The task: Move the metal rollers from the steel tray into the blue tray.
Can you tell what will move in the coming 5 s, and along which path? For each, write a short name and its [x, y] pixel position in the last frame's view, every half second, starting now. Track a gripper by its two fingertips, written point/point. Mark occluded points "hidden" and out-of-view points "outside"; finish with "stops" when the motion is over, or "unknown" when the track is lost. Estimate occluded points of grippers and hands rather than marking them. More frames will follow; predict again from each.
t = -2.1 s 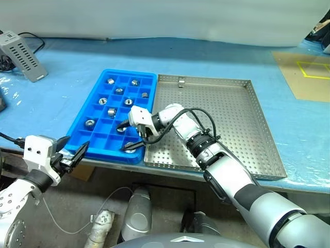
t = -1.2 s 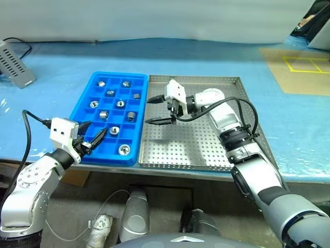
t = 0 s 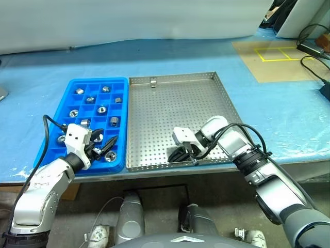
perforated steel tray: [182, 122] [187, 128] [189, 136] [190, 139] [191, 142] [192, 146] [190, 146] [188, 146] [186, 146] stops
metal roller: [153, 83] [157, 87] [157, 92] [158, 94] [158, 96] [157, 98] [156, 98] [154, 98] hidden hidden hidden
left gripper: [104, 129]/[118, 136] [105, 130]/[119, 137] [107, 130]/[121, 137] [108, 127]/[122, 134] [109, 126]/[123, 134] [115, 122]/[129, 130] [126, 107]/[139, 114] [138, 93]/[152, 100] [140, 95]/[153, 100] [142, 96]/[154, 101] [144, 96]/[154, 100]
right gripper: [169, 159]/[169, 162] [173, 169]/[174, 172] [176, 183]/[177, 186] [178, 187]/[179, 190] [180, 191]/[181, 194] [180, 188]/[182, 192] [178, 167]/[179, 171] [176, 154]/[176, 157] [177, 154]/[178, 158] [179, 155]/[180, 158] [180, 155]/[181, 158]

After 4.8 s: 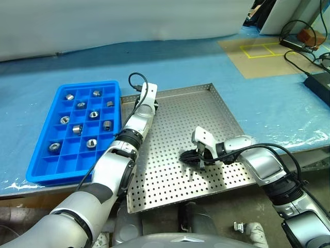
perforated steel tray: [184, 146] [184, 146] [184, 146] [183, 144] [182, 143] [181, 143] [185, 143] [190, 143] [195, 143] [201, 144] [200, 143]
metal roller: hidden hidden hidden hidden hidden [124, 90] [80, 103] [69, 118] [70, 132] [70, 147] [75, 150]
left gripper: [143, 96]/[155, 100] [145, 97]/[153, 101] [146, 98]/[152, 101] [144, 97]/[150, 100] [141, 96]/[147, 99] [125, 91]/[132, 93] [78, 106]/[86, 108] [67, 121]/[75, 124] [66, 136]/[75, 139] [65, 151]/[75, 153] [79, 127]/[91, 132]
right gripper: [180, 156]/[180, 159] [181, 154]/[181, 157] [180, 152]/[181, 155] [180, 137]/[180, 140] [180, 123]/[180, 126] [172, 101]/[172, 104] [145, 102]/[145, 104] [138, 105]/[138, 108] [137, 108]/[137, 110] [136, 111]/[136, 113] [139, 102]/[139, 105]

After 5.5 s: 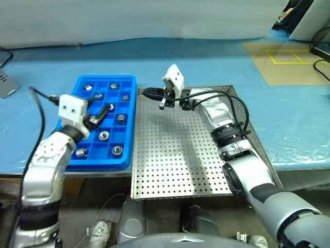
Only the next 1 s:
left gripper: [95, 98]/[110, 105] [108, 87]/[122, 94] [114, 83]/[127, 90]
right gripper: [142, 91]/[142, 94] [147, 85]/[147, 88] [149, 83]/[149, 86]

